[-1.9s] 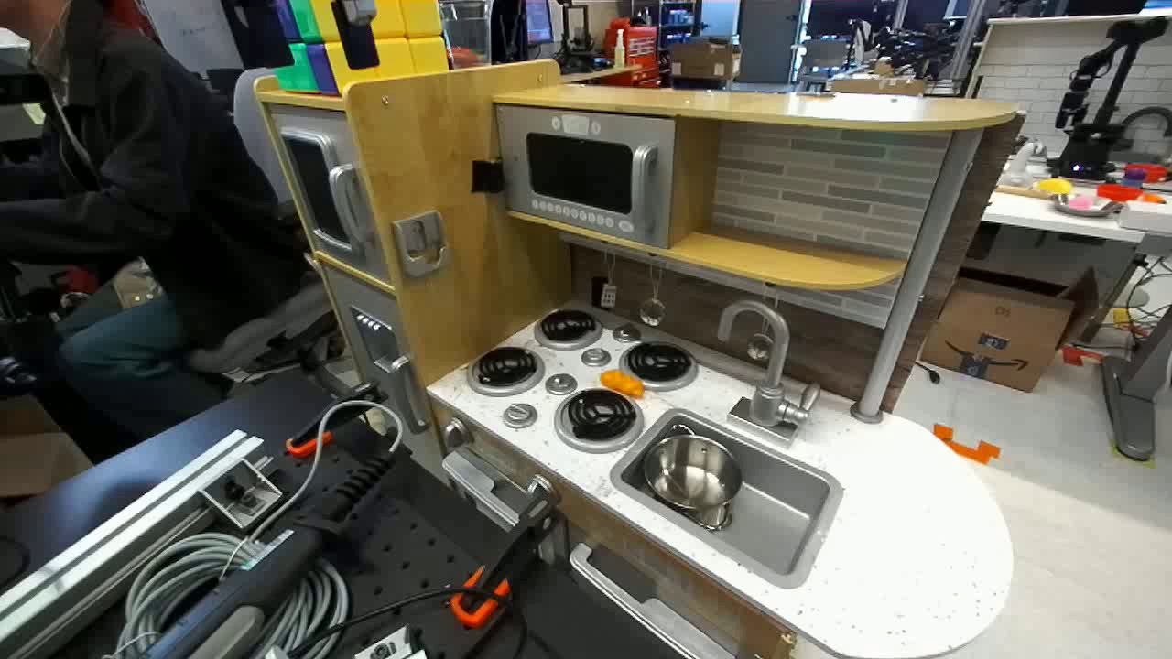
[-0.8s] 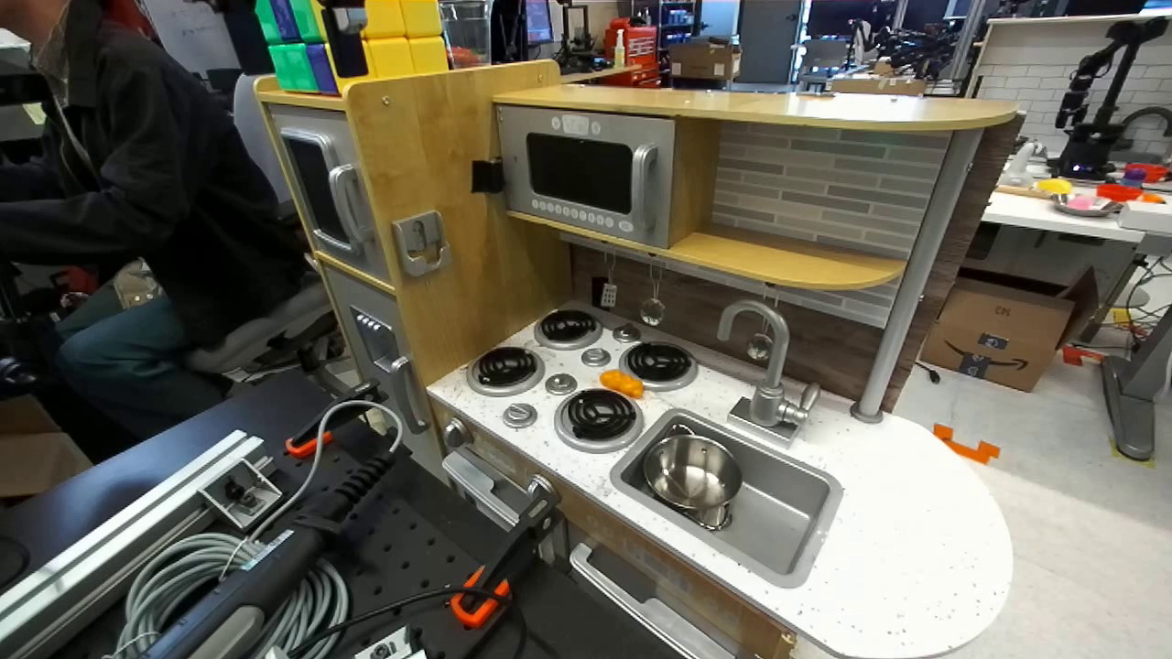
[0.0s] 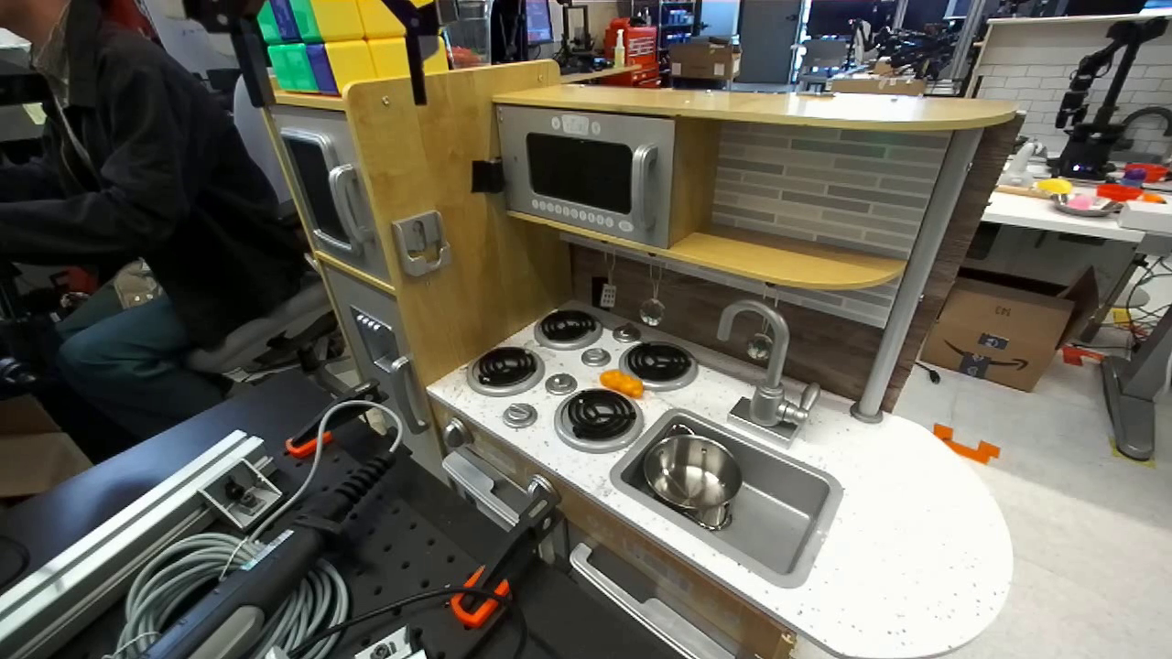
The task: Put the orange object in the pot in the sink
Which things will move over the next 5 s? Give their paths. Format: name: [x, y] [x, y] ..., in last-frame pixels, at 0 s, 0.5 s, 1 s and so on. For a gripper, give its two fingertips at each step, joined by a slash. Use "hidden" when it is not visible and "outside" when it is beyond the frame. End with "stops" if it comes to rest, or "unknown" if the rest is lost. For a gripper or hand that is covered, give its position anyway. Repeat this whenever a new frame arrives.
gripper: [419, 103]/[274, 106] [429, 113]/[284, 122] [430, 123]/[298, 139] [474, 255]/[367, 274] [524, 305]/[433, 310] [527, 303]/[437, 308] [550, 339]/[469, 348] [597, 343]/[529, 358] [622, 356]/[561, 367] [626, 359]/[567, 368] [657, 372]/[601, 384]

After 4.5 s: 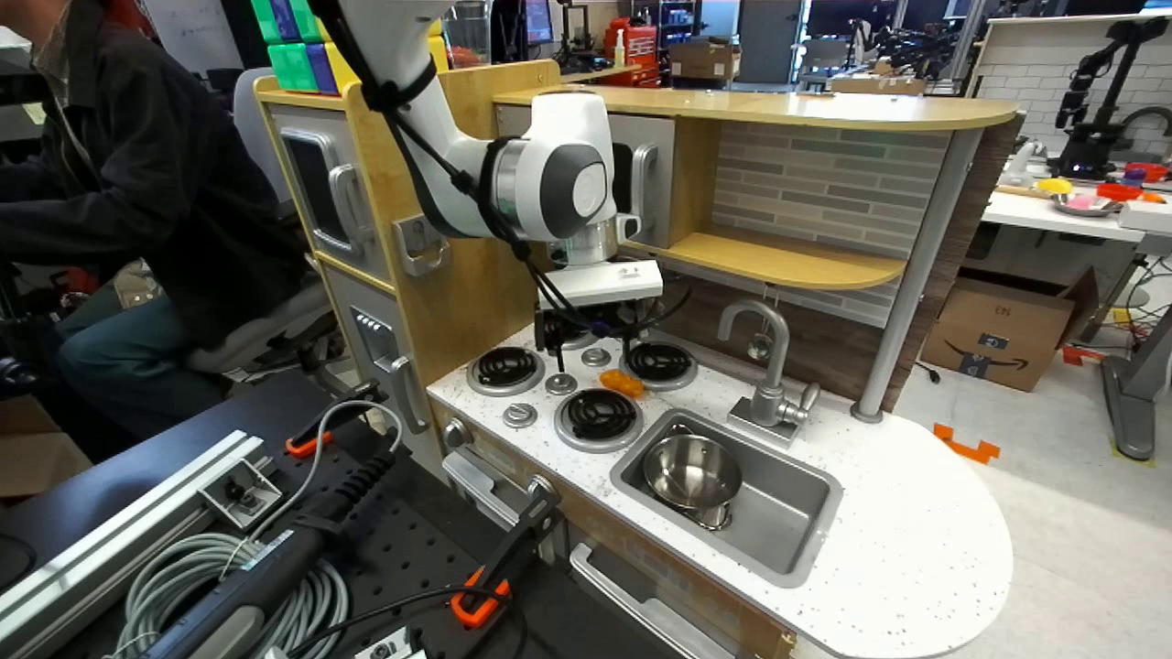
orange toy food: [623, 383] [623, 383] [623, 383] [623, 383] [621, 381] [619, 379] [622, 387] [667, 407] [692, 447] [687, 471] [688, 481]
gripper: [625, 358]/[566, 368] [655, 371]/[599, 383] [661, 380]/[608, 392] [644, 371]/[602, 380] [632, 375]/[609, 379] [632, 371]/[609, 375] [627, 383]/[603, 385] [685, 397]/[658, 396] [709, 449]/[681, 443] [705, 476]/[678, 467] [701, 483]/[675, 475]

